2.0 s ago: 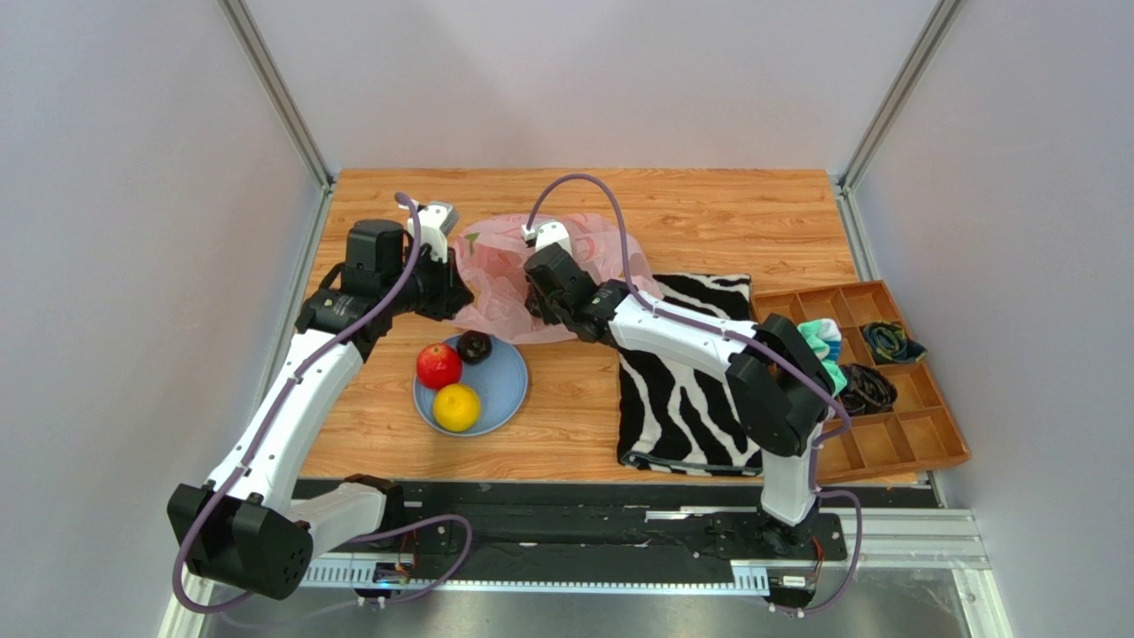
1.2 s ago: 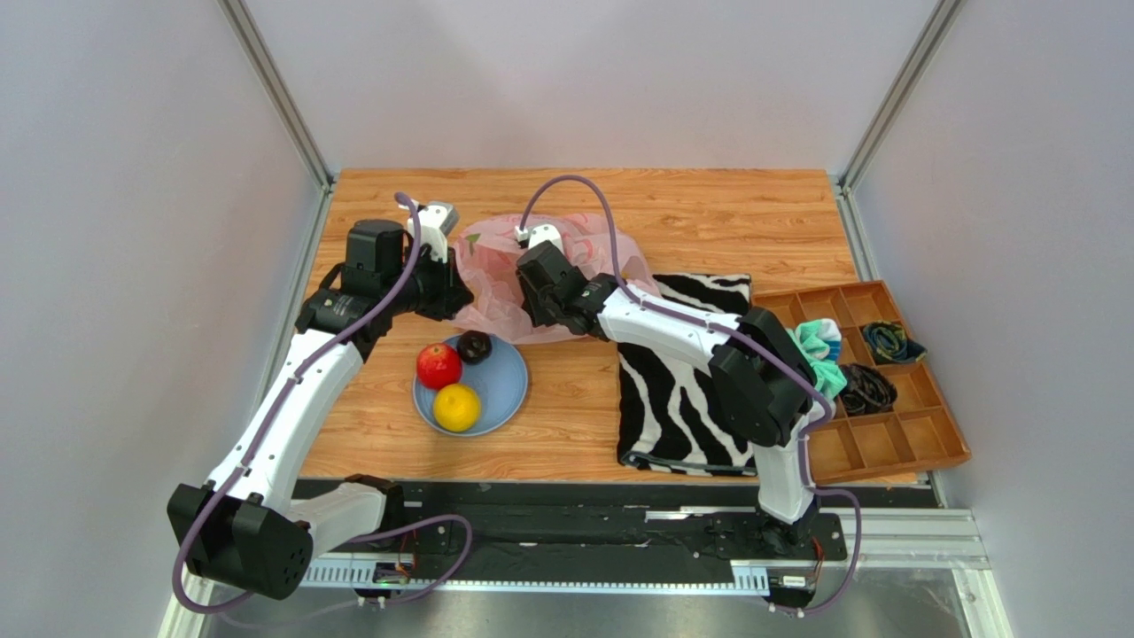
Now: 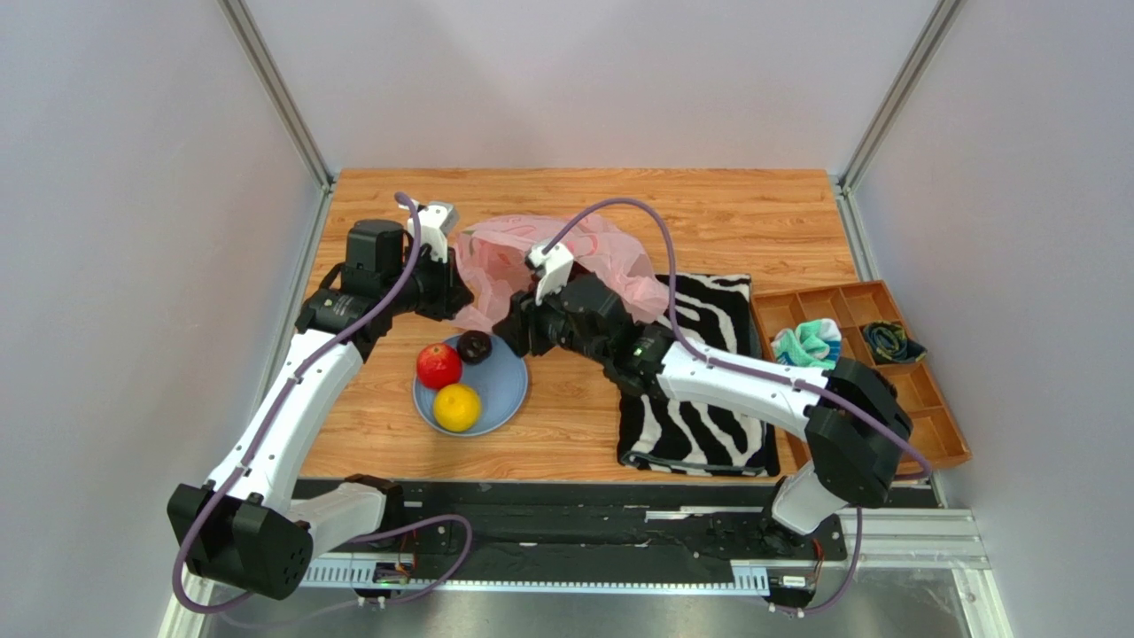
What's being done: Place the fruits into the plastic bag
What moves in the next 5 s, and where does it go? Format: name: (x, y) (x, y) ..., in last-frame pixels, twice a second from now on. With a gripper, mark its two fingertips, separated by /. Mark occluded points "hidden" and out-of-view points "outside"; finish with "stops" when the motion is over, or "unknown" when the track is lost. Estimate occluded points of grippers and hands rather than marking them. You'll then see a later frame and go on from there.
yellow lemon: (457, 408) (457, 408) (457, 408) (457, 409) (457, 411) hidden (508, 322) (570, 285) (582, 295) (553, 318) (555, 319)
robot's right gripper: (493, 329)/(511, 318) (448, 393)/(478, 362) (439, 416)/(475, 382) (440, 418)/(475, 386) (446, 418)/(476, 392) (465, 402)/(498, 376) (493, 343)/(531, 320) (532, 292)/(571, 279) (525, 298)/(569, 284) (525, 300)/(572, 286) (526, 308)/(569, 293)

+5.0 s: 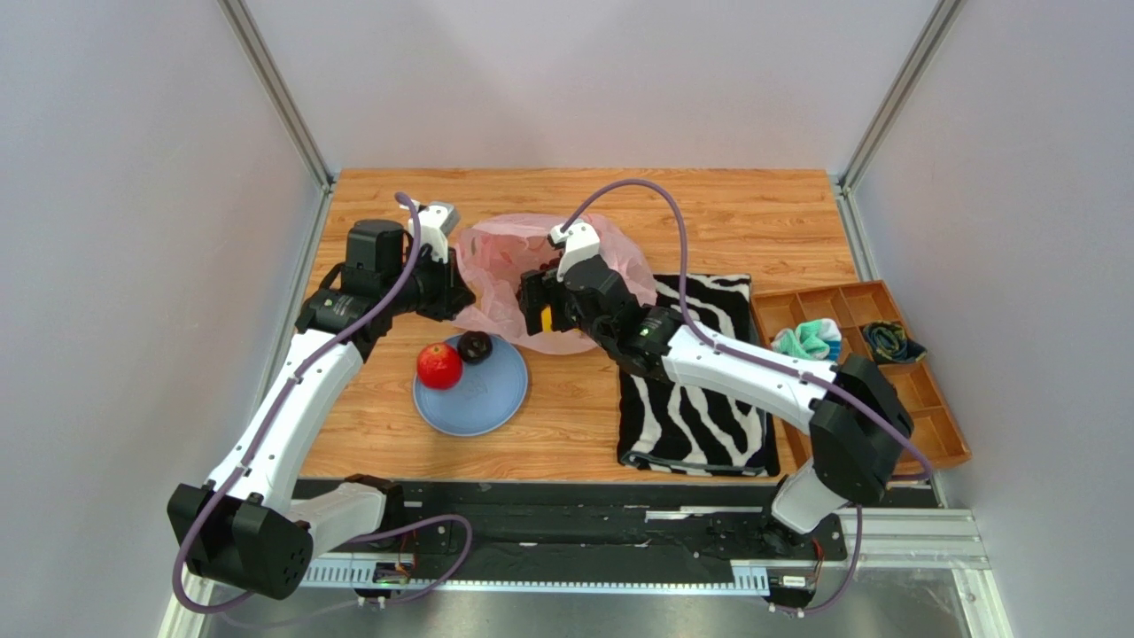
pink plastic bag: (553, 282) (544, 283) (545, 288) (542, 294) (540, 296) (540, 296) (540, 289) (538, 251) (534, 275) (529, 278) (523, 276)
dark red grape bunch: (558, 287) (541, 295) (536, 298) (533, 298) (532, 298) (532, 298) (532, 298) hidden hidden (535, 314) (535, 314)
yellow lemon: (555, 319) hidden hidden hidden (535, 337) (535, 337) (535, 337) hidden hidden hidden hidden
robot's left gripper: (474, 297)/(474, 297) (474, 297)/(474, 297) (474, 297)/(474, 297) (474, 297)/(474, 297) (474, 297)/(474, 297) (474, 297)/(474, 297) (473, 299)/(473, 299) (458, 208)/(458, 208) (463, 247)/(465, 247) (411, 268)/(459, 278) (389, 353)/(438, 342)
robot's right gripper: (521, 306)/(564, 290) (473, 376)/(511, 346) (454, 397)/(487, 359) (446, 401)/(456, 354) (536, 351)/(571, 315) (554, 372)/(589, 338) (563, 358)/(563, 358) (591, 209)/(591, 209) (593, 257)/(593, 257) stops

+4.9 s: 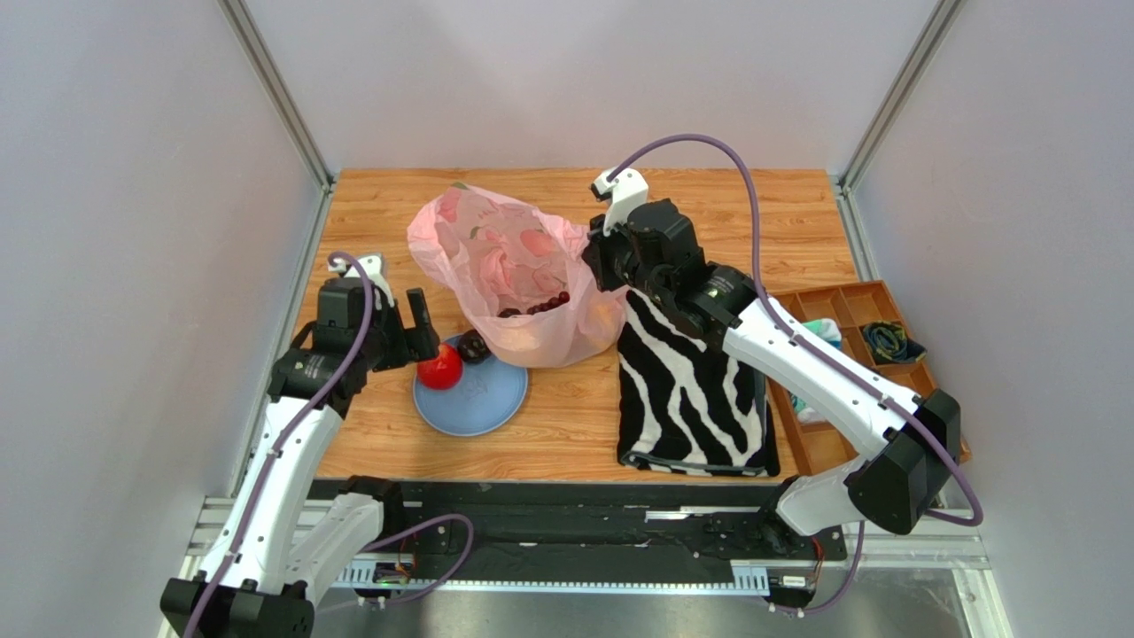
red apple: (438, 367) (438, 367) (438, 367) (438, 367) (430, 355) (416, 316) (411, 253) (516, 259) (526, 287) (544, 305) (547, 308)
robot's left gripper: (386, 348)/(436, 338) (407, 360)/(452, 347) (410, 369)/(455, 354) (417, 375)/(456, 361) (411, 367)/(451, 353) (377, 337)/(419, 321) (388, 258)/(435, 262) (493, 252)/(530, 270) (506, 278)/(540, 294) (527, 299)/(558, 313) (523, 309)/(558, 323)

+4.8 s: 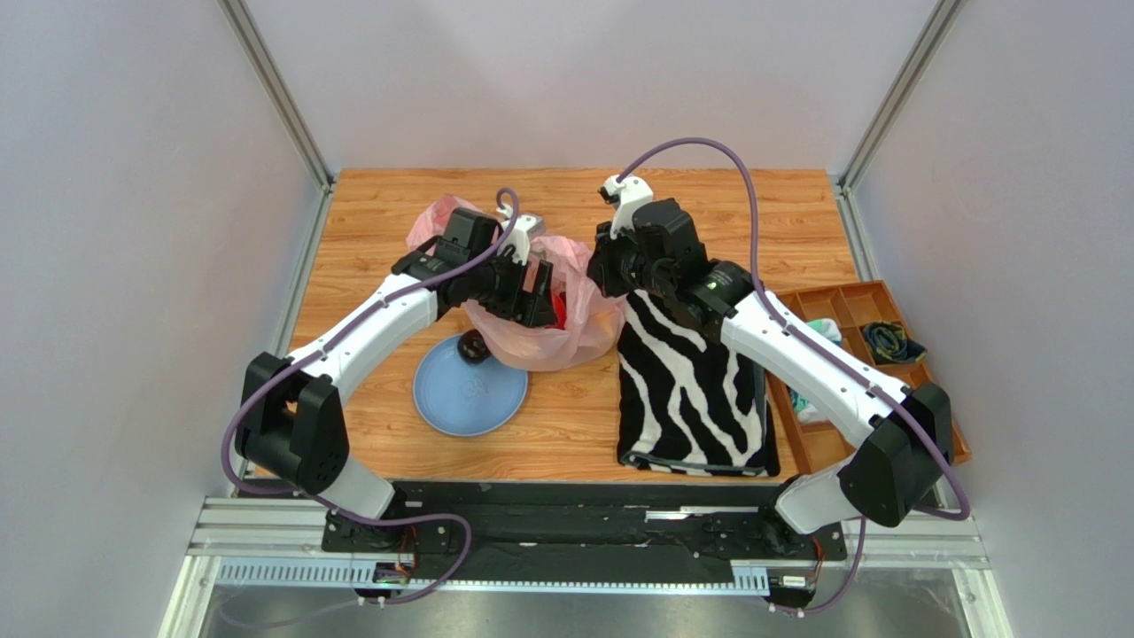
dark plum: (473, 347) (473, 347) (473, 347) (473, 347) (473, 347) (473, 347) (473, 347) (473, 348) (475, 349) (466, 346) (415, 329)
robot's left gripper: (525, 308)/(557, 321) (526, 309)/(561, 324) (510, 274)/(546, 303) (389, 274)/(442, 279) (382, 334)/(426, 319) (407, 348)/(445, 334) (441, 356)/(475, 342) (454, 352)/(482, 340) (461, 357)/(491, 343) (466, 352)/(489, 341) (417, 340)/(438, 325)
robot's right gripper: (587, 269)/(587, 269) (592, 269)/(592, 269) (604, 268)/(604, 268) (609, 269)/(609, 269) (614, 265)/(614, 265) (619, 263)/(619, 263) stops

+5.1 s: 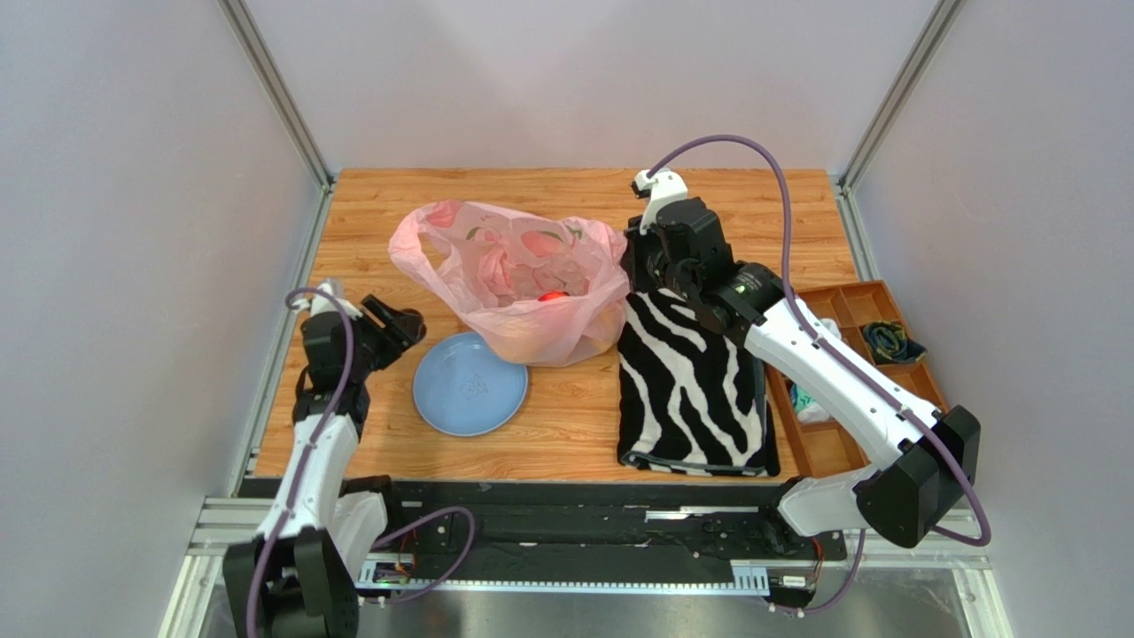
pink plastic bag: (519, 282) (519, 282) (519, 282) (519, 283) (519, 284) (521, 284) (521, 285) (521, 287) (521, 289) (526, 258) (521, 233)
yellow lemon: hidden hidden hidden hidden hidden hidden hidden hidden hidden (517, 319) (494, 276)
dark plum: (408, 326) (372, 280) (455, 264) (521, 278) (535, 285) (545, 282) (536, 285) (535, 285) (535, 285) hidden hidden
robot's left gripper: (399, 335)/(420, 318) (359, 286)/(388, 274) (446, 260)/(479, 267) (509, 277)/(539, 284) (513, 288)/(553, 297) (496, 249)/(542, 262) (391, 256)/(446, 254) (398, 274)/(445, 268) (388, 275)/(426, 267) (422, 215)/(422, 215) (412, 171)/(412, 171)
robot's right gripper: (624, 261)/(624, 261) (624, 261)/(624, 261) (623, 261)/(623, 261) (627, 264)/(627, 264) (627, 264)/(627, 264) (627, 264)/(627, 264) (625, 267)/(625, 267) (625, 267)/(625, 267) (623, 271)/(623, 271) (606, 206)/(606, 206) (613, 149)/(613, 149)

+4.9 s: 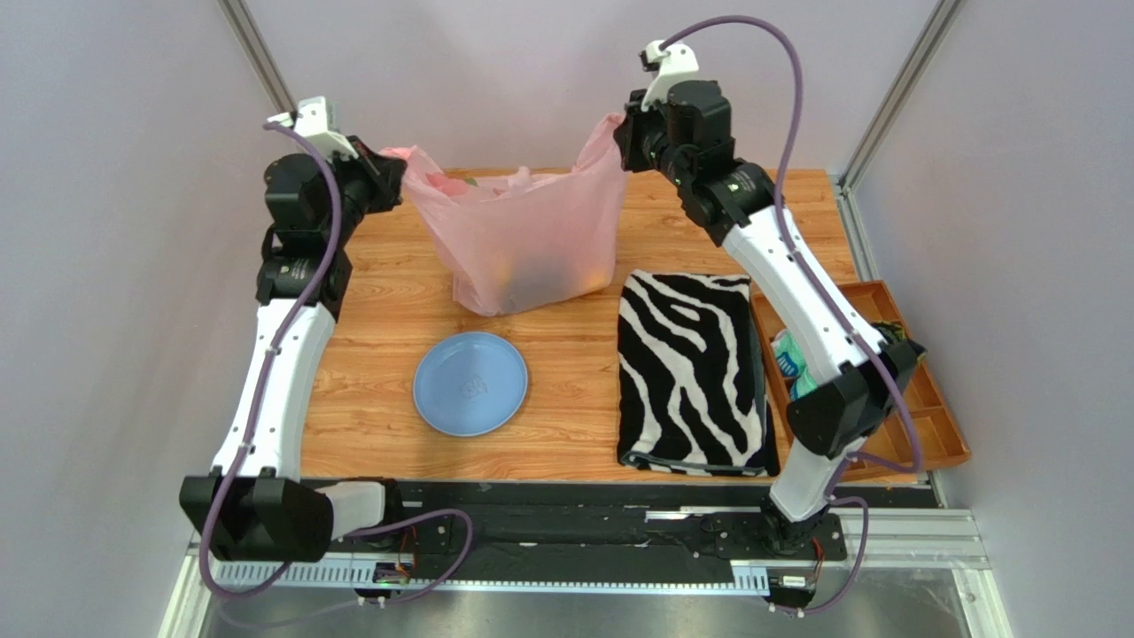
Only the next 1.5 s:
pink plastic bag: (521, 230) (521, 253) stops
robot's left gripper: (403, 160)/(403, 160) (420, 190)/(425, 189) (383, 195)/(431, 191) (378, 254)/(429, 257)
robot's right gripper: (618, 134)/(618, 134) (606, 192)/(607, 192) (594, 191)/(638, 182) (639, 246)/(685, 237)

